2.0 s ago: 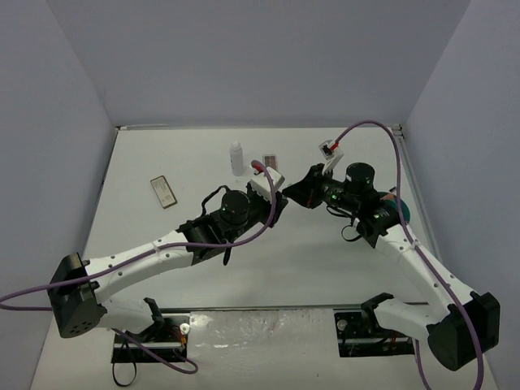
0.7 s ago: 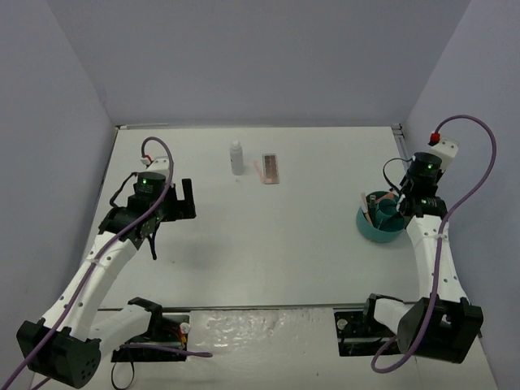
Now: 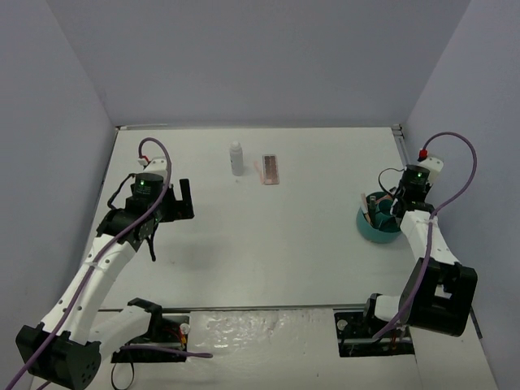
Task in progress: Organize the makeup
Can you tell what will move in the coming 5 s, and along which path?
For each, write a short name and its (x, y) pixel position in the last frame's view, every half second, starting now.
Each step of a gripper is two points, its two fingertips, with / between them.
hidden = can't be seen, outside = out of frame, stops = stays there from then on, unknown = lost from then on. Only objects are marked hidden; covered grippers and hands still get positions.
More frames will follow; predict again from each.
thin pink makeup stick: (258, 171) (258, 171) (258, 171) (258, 171) (258, 171) hidden hidden hidden hidden (286, 249) (286, 249)
pink eyeshadow palette: (271, 169) (271, 169) (271, 169) (271, 169) (271, 169) (271, 169) hidden (283, 168) stops
robot's left gripper: (159, 208)/(191, 206) (159, 208)/(190, 206) (167, 210)/(198, 207) (154, 203)/(186, 199) (143, 211)/(176, 205) stops
robot's right gripper: (410, 195)/(412, 196) (401, 191)/(414, 197) (376, 161)/(405, 170) (277, 162)/(298, 154) (255, 176)/(265, 169) (250, 175)/(259, 168) (259, 172)/(261, 170) (269, 210)/(271, 209) (274, 246)/(278, 244) (274, 245)/(280, 241) (272, 243)/(278, 239)

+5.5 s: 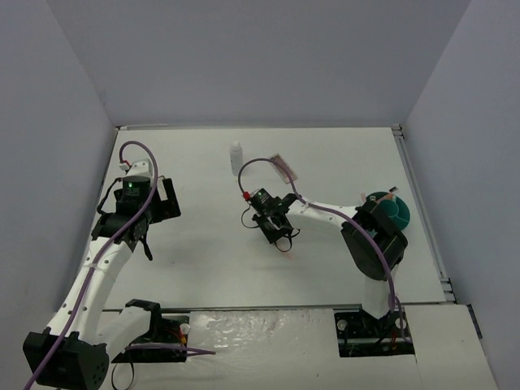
thin pink makeup stick: (286, 249) (321, 203) hidden hidden hidden hidden hidden hidden (398, 202) stops
robot's right gripper: (272, 240)/(275, 238) (314, 183)/(318, 182) (386, 178)/(391, 178) (406, 183)/(410, 184) (407, 180)/(411, 181) (404, 185)/(408, 186) (403, 185)/(413, 187) (372, 172)/(396, 173) (268, 167)/(292, 152) (236, 167)/(254, 152) (226, 163)/(243, 148)

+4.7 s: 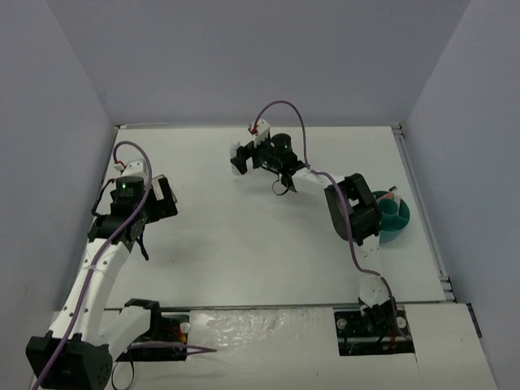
white bottle: (236, 158) (236, 158) (238, 158) (289, 157) (371, 162) (390, 188) (390, 199) stops
robot's right gripper: (231, 163)/(249, 148) (228, 162)/(241, 151) (230, 158)/(237, 152) (277, 142)/(288, 135) (377, 154)/(393, 155) (393, 170)/(407, 175) (398, 183)/(411, 189) (395, 188)/(408, 193) (389, 192)/(403, 197) (384, 183)/(413, 195) (374, 154)/(406, 162)

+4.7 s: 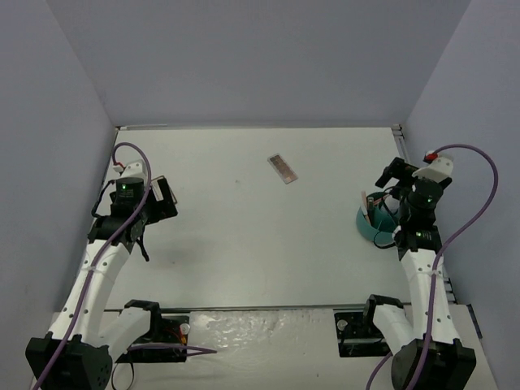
gold-rimmed beige palette: (163, 192) (163, 192) (161, 193) (160, 193) (168, 194) (217, 188) (269, 183) (277, 190) (282, 191) (305, 194) (366, 206)
robot's left gripper: (141, 213)/(172, 205) (148, 212)/(177, 204) (150, 204)/(176, 195) (150, 204)/(171, 195) (157, 199)/(169, 195) (202, 179)/(217, 182) (256, 189)/(268, 200) (264, 189)/(274, 202) (266, 191)/(277, 204) (242, 182)/(268, 203) (155, 181)/(191, 185)
robot's right gripper: (387, 168)/(418, 180) (363, 157)/(396, 162) (349, 163)/(382, 163) (347, 164)/(380, 164) (341, 167)/(373, 165) (310, 172)/(333, 165) (279, 185)/(295, 175) (278, 183)/(291, 177) (282, 184)/(284, 183) (310, 185)/(313, 185) (369, 191)/(373, 193)

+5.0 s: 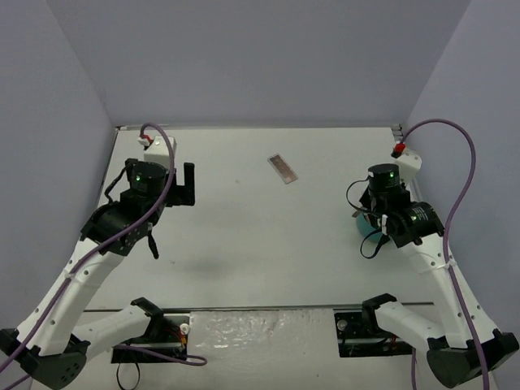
gold-rimmed beige palette: (366, 206) hidden hidden hidden hidden hidden hidden (395, 219) stops
robot's left gripper: (154, 181)/(191, 185) (150, 201)/(185, 203) (146, 202)/(181, 203) (146, 203)/(181, 204) (145, 203)/(180, 204) (146, 204)/(181, 205) stops
robot's right gripper: (369, 192)/(374, 193) (399, 204)/(403, 207) (410, 205)/(413, 209) (409, 207)/(412, 211) (406, 210)/(409, 213) (400, 210)/(407, 219) (396, 206)/(408, 220) (395, 176)/(423, 195) (315, 168)/(345, 165) (281, 181)/(304, 171) (275, 181)/(297, 171)

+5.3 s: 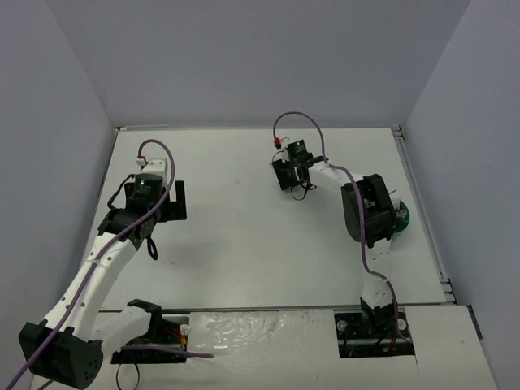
pink eyeshadow palette: (284, 175) (291, 220) (291, 245) (296, 244) (304, 242) (320, 236) (356, 223) hidden hidden (331, 204) (295, 201)
robot's left gripper: (147, 207)/(180, 206) (148, 207)/(181, 205) (148, 207)/(181, 205) (148, 207)/(181, 205) (148, 207)/(181, 205) (147, 207)/(180, 205) (146, 206)/(179, 203) (144, 206)/(177, 203) (143, 205)/(177, 203) (152, 206)/(185, 205) (205, 197)/(232, 202)
robot's right gripper: (282, 186)/(294, 181) (288, 244)/(301, 239) (279, 251)/(303, 242) (268, 237)/(291, 230) (276, 232)/(289, 228) (303, 216)/(319, 213) (357, 201)/(375, 204) (390, 211)/(409, 217) (365, 197)/(384, 198) (306, 204)/(321, 199) (289, 185)/(303, 189)

